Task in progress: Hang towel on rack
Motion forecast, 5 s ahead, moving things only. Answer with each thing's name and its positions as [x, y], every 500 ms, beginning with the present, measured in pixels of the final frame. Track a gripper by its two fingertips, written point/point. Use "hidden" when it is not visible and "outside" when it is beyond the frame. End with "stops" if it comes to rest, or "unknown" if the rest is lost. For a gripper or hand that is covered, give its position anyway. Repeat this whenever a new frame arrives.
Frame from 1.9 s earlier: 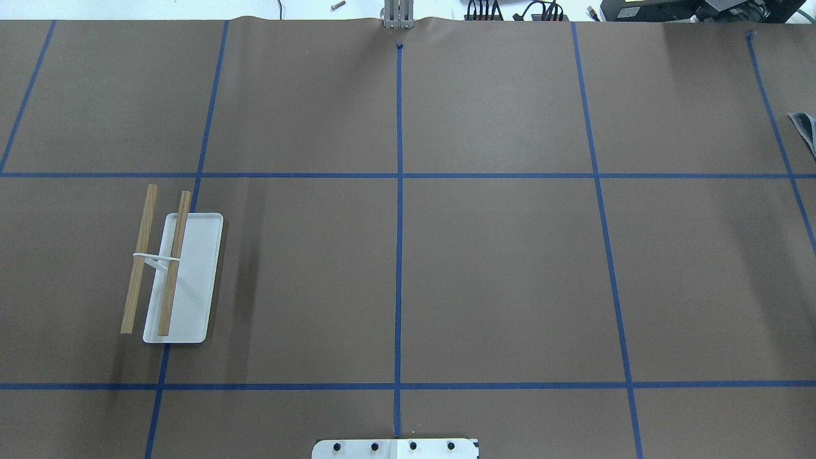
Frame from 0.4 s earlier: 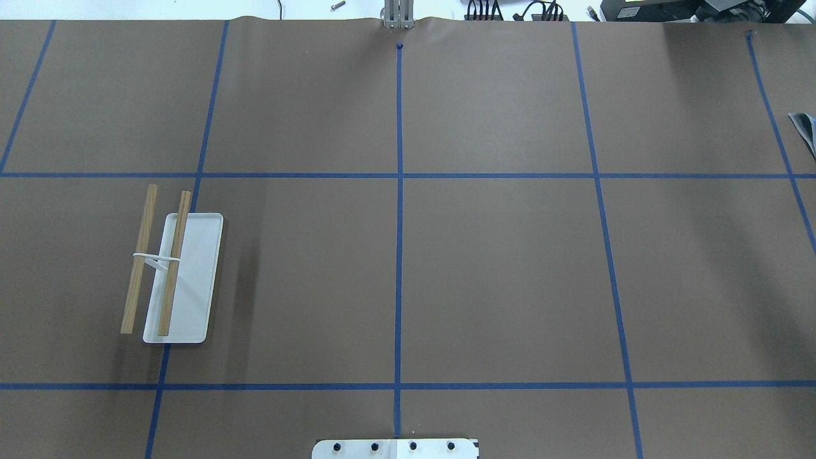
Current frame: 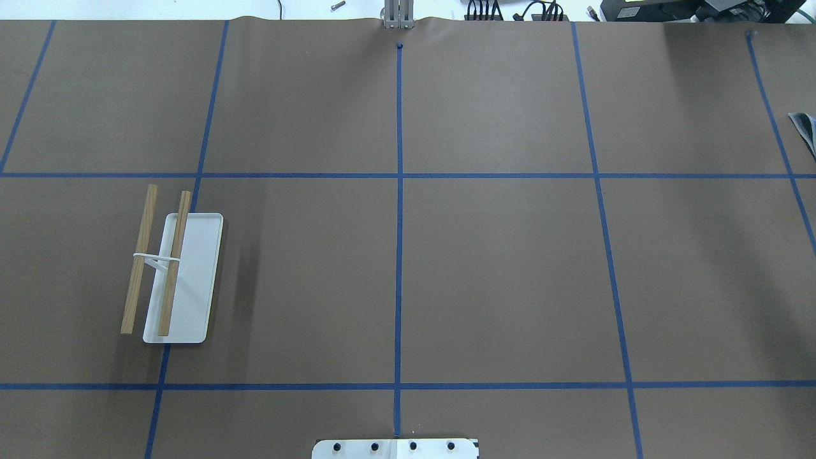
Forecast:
robot's right gripper: outside outside outside outside outside outside [810, 142]/outside [802, 142]/outside [815, 138]/outside outside outside

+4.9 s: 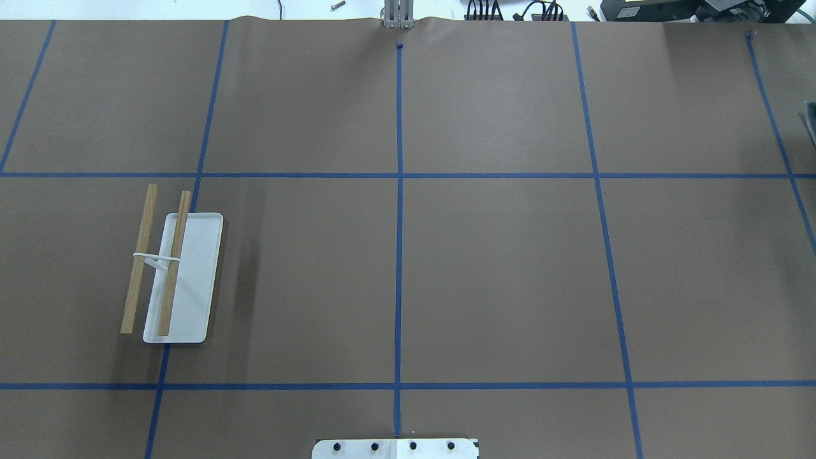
blue and grey towel: [812, 121] [803, 110] [788, 96] [717, 97] [616, 122] [520, 154] [452, 181] [416, 209] [398, 217] [393, 212] [392, 209]
robot's left gripper: outside outside outside outside outside [93, 82]/[126, 45] [233, 114]/[265, 70] [286, 138]/[317, 92] [324, 166]/[352, 116] [337, 185]/[365, 134] [345, 197]/[373, 147]
robot's right gripper: outside outside outside [764, 52]/[765, 52] [634, 85]/[635, 84] [527, 118]/[528, 118] [463, 146]/[464, 146] [418, 181]/[419, 180] [408, 187]/[409, 186] [406, 182]/[408, 181] [406, 172]/[407, 171]

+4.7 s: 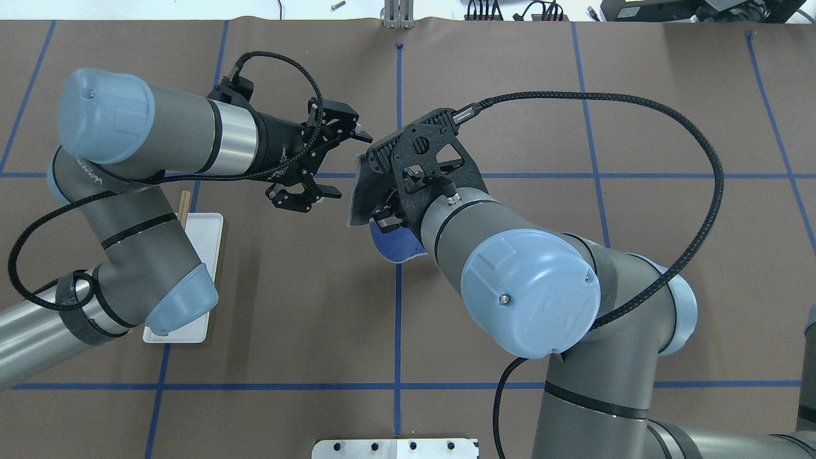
blue and grey towel: [391, 210] [392, 208] [393, 205] [395, 205] [394, 204] [396, 207] [385, 206] [348, 195] [327, 198] [310, 200] [199, 212]
robot's left gripper: [340, 190]/[369, 140] [351, 199]/[380, 148] [368, 178]/[383, 147] [369, 170]/[377, 155] [367, 173]/[377, 155] [368, 171]/[375, 158] [371, 164]/[371, 164] [371, 160]/[371, 160] [354, 154]/[354, 153] [290, 158]/[290, 158] [193, 180]/[194, 180]
robot's right gripper: [405, 178]/[406, 177] [406, 168]/[407, 167] [407, 167]/[408, 166] [411, 169]/[412, 168] [409, 166]/[410, 165] [410, 165]/[411, 164] [412, 168]/[414, 167] [410, 168]/[460, 153] [502, 128]/[559, 117] [611, 83]/[662, 65] [726, 75]/[775, 55]

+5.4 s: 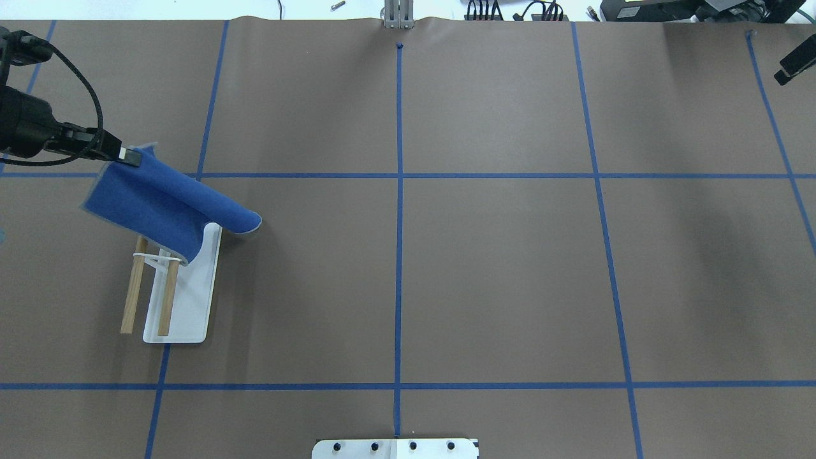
blue and grey towel: [166, 204] [151, 213] [163, 216] [172, 215] stops
robot's left gripper: [141, 163]/[142, 163] [102, 183]/[102, 183] [74, 194]/[90, 200] [5, 167]/[41, 179] outside outside outside outside outside outside outside
robot's right gripper: [780, 85]/outside [790, 88]/outside [792, 90]/outside outside outside outside outside outside outside outside outside

